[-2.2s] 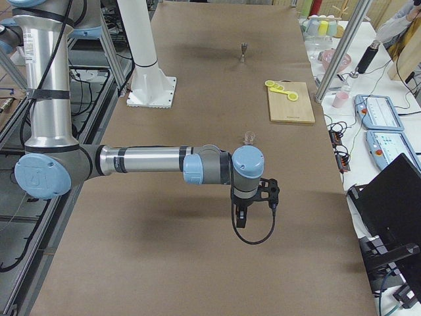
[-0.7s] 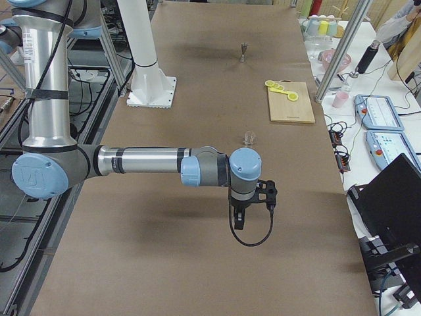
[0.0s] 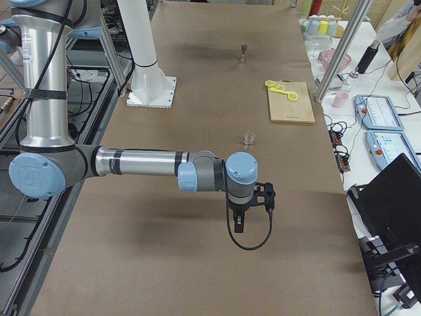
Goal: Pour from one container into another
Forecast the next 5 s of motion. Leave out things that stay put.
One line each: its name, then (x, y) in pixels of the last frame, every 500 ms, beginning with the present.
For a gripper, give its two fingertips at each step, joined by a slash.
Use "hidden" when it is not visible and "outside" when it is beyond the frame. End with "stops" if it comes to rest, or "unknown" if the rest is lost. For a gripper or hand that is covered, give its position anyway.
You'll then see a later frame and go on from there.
robot's left gripper: outside outside outside outside/(234, 0) outside/(235, 0) outside/(235, 0) outside outside outside/(246, 3) (244, 11)/(245, 16) (233, 26)/(234, 32)
robot's right gripper: (238, 204)/(239, 228) (240, 203)/(241, 226) (241, 197)/(246, 220) (243, 191)/(251, 212) (254, 170)/(263, 190) (261, 155)/(273, 172) (265, 147)/(279, 163) (265, 144)/(281, 158) (262, 144)/(277, 158) (254, 148)/(267, 163) (254, 152)/(268, 166)

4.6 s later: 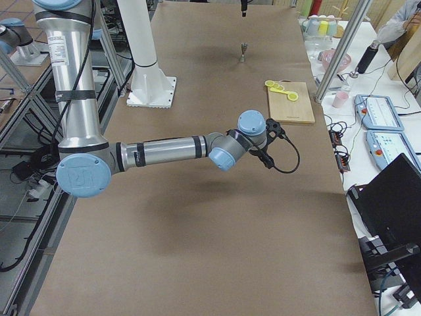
robot's left gripper: (243, 12)/(244, 17) (232, 28)/(233, 34) (228, 34)/(228, 40) (228, 37)/(228, 44) (231, 42)/(231, 50) (233, 44)/(233, 51) (234, 46)/(235, 54) (238, 47)/(238, 54) (242, 48)/(244, 55) stops
robot's right gripper: (254, 149)/(267, 164) (253, 152)/(267, 165) (243, 149)/(259, 159) (238, 147)/(255, 153) (243, 144)/(260, 149) (243, 145)/(260, 150) (241, 143)/(258, 148) (238, 143)/(255, 147) (241, 143)/(258, 147) stops

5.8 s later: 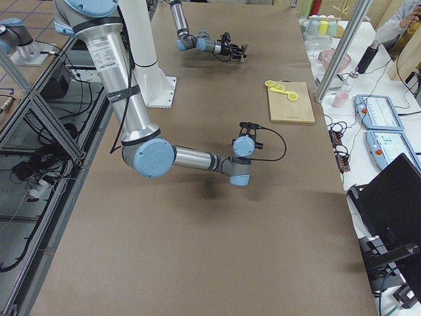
steel jigger: (243, 52) (245, 50) (246, 48) (252, 42) (256, 45) (258, 49) (254, 54) (250, 59) (241, 63) (232, 67) (229, 69)
robot's left gripper: (244, 51)/(246, 57) (246, 53)/(247, 54) (251, 45)/(252, 46) (254, 43)/(254, 46) (259, 47)/(258, 50) (262, 51)/(260, 53) (256, 59)/(254, 61) (250, 66)/(247, 67) (235, 77)/(232, 78) (232, 73)/(229, 74) (232, 73)/(229, 75)

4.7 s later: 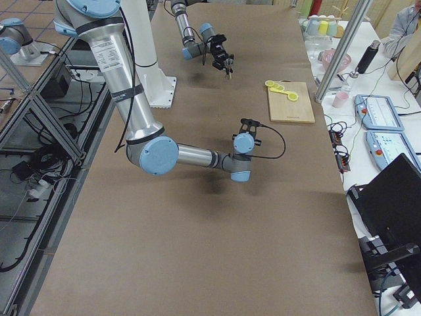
robot's right gripper: (244, 138)/(252, 140) (248, 136)/(257, 138) (252, 132)/(261, 133) (258, 126)/(267, 127) (261, 115)/(270, 116) (255, 109)/(265, 110) (249, 106)/(258, 106) (246, 102)/(256, 102) (245, 99)/(254, 100) (245, 93)/(255, 94) (241, 86)/(251, 86)

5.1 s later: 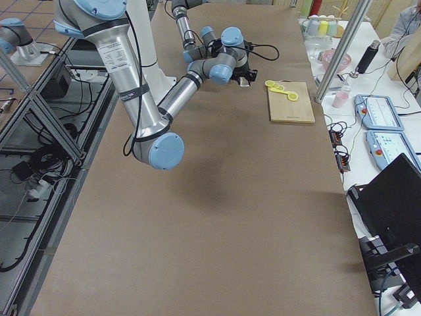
small clear glass cup: (244, 80) (243, 77) (242, 75) (240, 74) (239, 73) (238, 72) (237, 71) (235, 70) (233, 69) (231, 69) (229, 68)
robot's right gripper: (241, 85)/(250, 85) (240, 81)/(249, 81) (239, 80)/(248, 80) (238, 79)/(247, 79) (236, 79)/(245, 78) (236, 78)/(245, 77) (234, 77)/(243, 76) (232, 76)/(241, 75) (230, 75)/(239, 75) (227, 75)/(236, 75) (226, 74)/(235, 73)

